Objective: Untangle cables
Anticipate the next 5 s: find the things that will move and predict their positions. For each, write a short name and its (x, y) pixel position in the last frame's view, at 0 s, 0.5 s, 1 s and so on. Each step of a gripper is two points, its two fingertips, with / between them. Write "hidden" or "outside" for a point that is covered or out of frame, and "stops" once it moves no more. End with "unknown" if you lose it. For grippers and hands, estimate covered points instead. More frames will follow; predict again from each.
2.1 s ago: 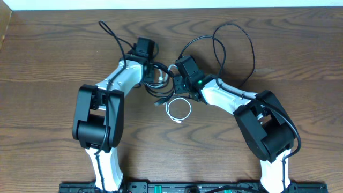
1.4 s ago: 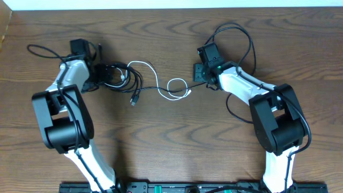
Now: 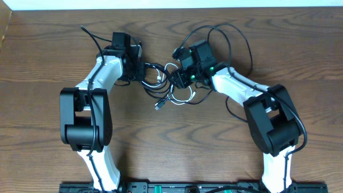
robot's left gripper: (136, 75)/(145, 75) (139, 83)/(147, 82) (140, 76)/(147, 74) stops
robot's right gripper: (167, 79)/(176, 74) (166, 83)/(173, 78) (165, 85)/(182, 73) stops

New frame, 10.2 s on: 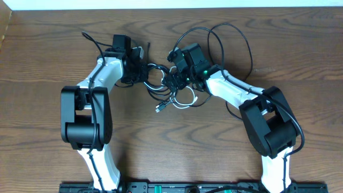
robot's right gripper: (163, 82)/(180, 69) (172, 63)/(188, 52) (166, 69)/(168, 66) (165, 74)/(168, 70) (164, 73)/(168, 68) (166, 77)/(170, 72) (169, 75)/(169, 75) (165, 78)/(165, 78) (167, 76)/(167, 76) (162, 77)/(162, 77) (172, 65)/(172, 65)

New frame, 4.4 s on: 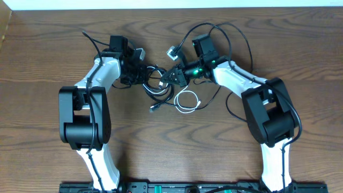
black cable: (187, 81) (187, 81) (188, 82) (188, 82) (191, 83) (192, 84) stops
white cable: (173, 90) (173, 90) (174, 90) (174, 90) (178, 91) (181, 91) (181, 93) (183, 94) stops
robot's left gripper: (147, 79)/(147, 79) (147, 79)/(147, 79) (147, 78)/(147, 78) (150, 78)/(151, 78) (162, 76)/(163, 76) (157, 76)/(165, 77) (140, 79)/(154, 79) (161, 79)/(169, 81) (161, 77)/(169, 80) (160, 80)/(164, 81) (160, 79)/(160, 79)
robot's right gripper: (162, 79)/(162, 79) (167, 67)/(167, 67) (193, 77)/(197, 77) (192, 78)/(199, 76) (182, 67)/(191, 62) (182, 69)/(187, 67) (182, 69)/(187, 67) (182, 69)/(188, 67) (182, 69)/(188, 67) (182, 70)/(189, 68) (180, 71)/(191, 68)

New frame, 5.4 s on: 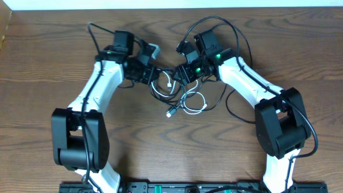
black cable: (192, 84) (192, 83) (193, 82) (195, 79) (195, 76) (194, 74) (192, 73) (192, 72) (190, 71) (188, 70) (183, 71)
white cable: (181, 93) (180, 91) (181, 91) (182, 89) (181, 87) (181, 85) (180, 84) (180, 82) (177, 81) (171, 81) (159, 79)
robot's left gripper: (158, 75)/(158, 76) (156, 73)/(157, 73) (159, 74)/(160, 74) (164, 73)/(164, 73) (160, 75)/(161, 75) (155, 73)/(163, 77) (143, 72)/(156, 76) (137, 72)/(154, 73) (147, 75)/(154, 75) (135, 79)/(136, 79) (130, 80)/(131, 79)
robot's right gripper: (172, 77)/(181, 72) (165, 67)/(171, 69) (160, 65)/(166, 71) (162, 65)/(162, 65) (161, 64)/(161, 64) (160, 61)/(160, 61) (162, 67)/(162, 67) (162, 64)/(162, 64) (162, 66)/(162, 66) (169, 62)/(169, 62) (181, 38)/(181, 38)

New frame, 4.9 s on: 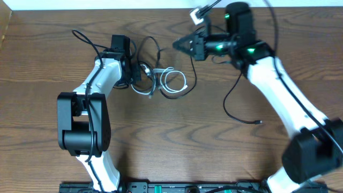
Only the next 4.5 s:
black cable: (183, 70) (180, 72) (179, 73) stops
robot's left gripper: (131, 79)/(132, 79) (128, 80)/(129, 80) (128, 80)/(131, 80) (120, 83)/(139, 80) (110, 87)/(128, 80) stops
robot's right gripper: (174, 45)/(174, 45) (201, 35)/(202, 35) (197, 48)/(207, 47) (172, 67)/(183, 65) (159, 75)/(167, 72) (148, 80)/(156, 74) (150, 76)/(155, 72) (150, 76)/(157, 71) (151, 73)/(159, 68) (155, 76)/(161, 73)

